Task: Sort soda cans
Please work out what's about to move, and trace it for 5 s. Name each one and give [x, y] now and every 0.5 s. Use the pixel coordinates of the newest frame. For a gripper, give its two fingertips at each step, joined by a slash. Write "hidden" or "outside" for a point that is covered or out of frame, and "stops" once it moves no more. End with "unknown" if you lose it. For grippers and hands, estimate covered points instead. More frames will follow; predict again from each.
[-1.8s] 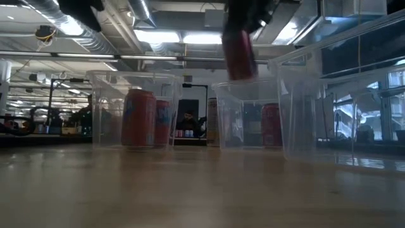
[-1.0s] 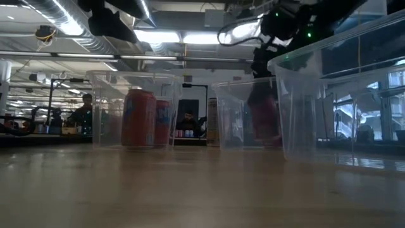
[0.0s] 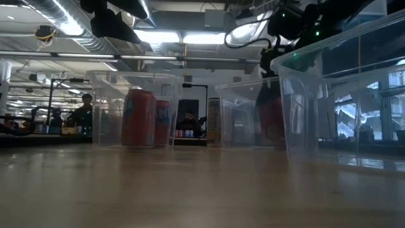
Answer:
red soda can: [272, 123] [275, 125] [275, 125] [275, 125] [261, 122] stops
robot's right gripper: [257, 104]/[269, 107] [263, 112]/[274, 113] [263, 117]/[274, 117] [262, 110]/[274, 110] [247, 114]/[262, 114] [244, 116]/[261, 116] [259, 70]/[269, 78] outside/[343, 39] outside outside outside

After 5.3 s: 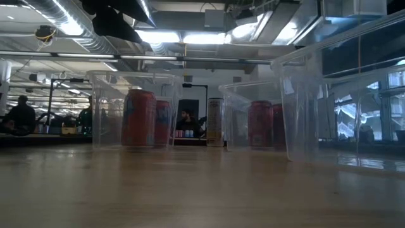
red soda can: hidden hidden hidden hidden hidden hidden hidden hidden [303, 29] [281, 51] [283, 77]
clear plastic bin: [345, 99] [345, 99] [345, 99] [345, 99] [347, 96] [348, 96] [348, 98] [349, 99] [354, 104] stops
robot's right gripper: outside outside outside outside outside outside outside outside outside/[304, 23] [285, 44]/[292, 53] [285, 71]/[290, 78]

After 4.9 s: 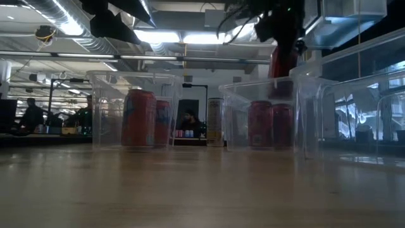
red soda can: [283, 73] [282, 92] [282, 116] [280, 122] stops
robot's left gripper: [141, 43]/[148, 22] [141, 42]/[148, 22] [141, 42]/[148, 22] [141, 42]/[148, 22] [141, 42]/[148, 22] [166, 16]/outside outside outside outside stops
robot's right gripper: [284, 66]/[289, 73] [284, 86]/[288, 90] [280, 110]/[288, 112] [280, 121]/[288, 121] [277, 89]/[284, 93] [265, 30]/[268, 45] [284, 50]/[287, 67] [292, 37]/[300, 63] [275, 29]/[287, 55] [270, 22]/[283, 52] [268, 22]/[281, 50]

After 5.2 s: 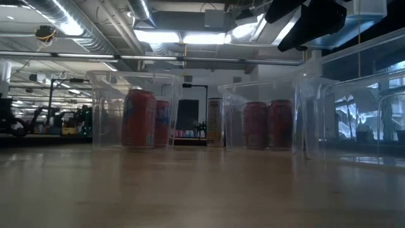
robot's left gripper: outside outside outside outside outside outside outside [44, 51]/[14, 21] [126, 88]/[124, 73] [140, 89]/[136, 67] [103, 28]/outside
robot's right gripper: [268, 22]/[281, 50] [268, 22]/[281, 50] [268, 22]/[281, 50] [268, 22]/[281, 50] [266, 29]/[280, 54] [267, 32]/[280, 57] [268, 32]/[281, 57] [268, 32]/[278, 55] [256, 44]/[266, 57] [249, 50]/[260, 61] [206, 1]/[226, 35]

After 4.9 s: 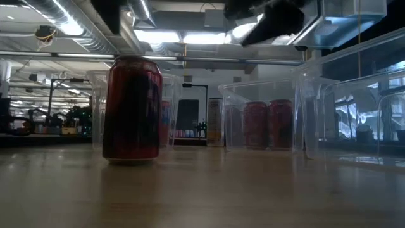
red and black Coca-Cola can: [132, 110] [132, 110] [132, 110] [132, 110] [133, 110] [156, 56] [247, 24] [248, 79] [248, 104] [252, 116] [254, 124]
robot's left gripper: [115, 35]/[101, 6] [64, 38]/[49, 7] [62, 61]/[53, 38] [64, 66]/[57, 46] [70, 65]/[64, 45] stops
robot's right gripper: [226, 20]/[243, 47] [141, 15]/[166, 49] [100, 53]/[134, 76] [103, 77]/[138, 94] [104, 80]/[137, 97] [134, 27]/[153, 48] [230, 10]/[242, 18] [235, 68]/[249, 74] [235, 94]/[249, 100] [233, 99]/[250, 105] [233, 100]/[251, 105]

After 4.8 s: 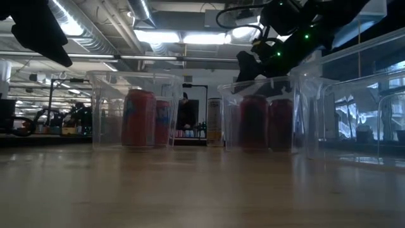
tall silver can: [310, 124] [310, 124] [310, 124] [310, 124] [310, 124] [310, 124] [310, 124] [312, 117] [318, 95] [328, 51] [344, 43]
robot's right gripper: [232, 100]/[251, 105] [232, 69]/[246, 79] [277, 41]/[292, 46] [294, 70]/[314, 70] [300, 95]/[321, 96] [297, 94]/[318, 96] [297, 107]/[317, 108] [300, 108]/[315, 108] [305, 80]/[320, 81] [317, 35]/[333, 41] [329, 13]/[344, 24]

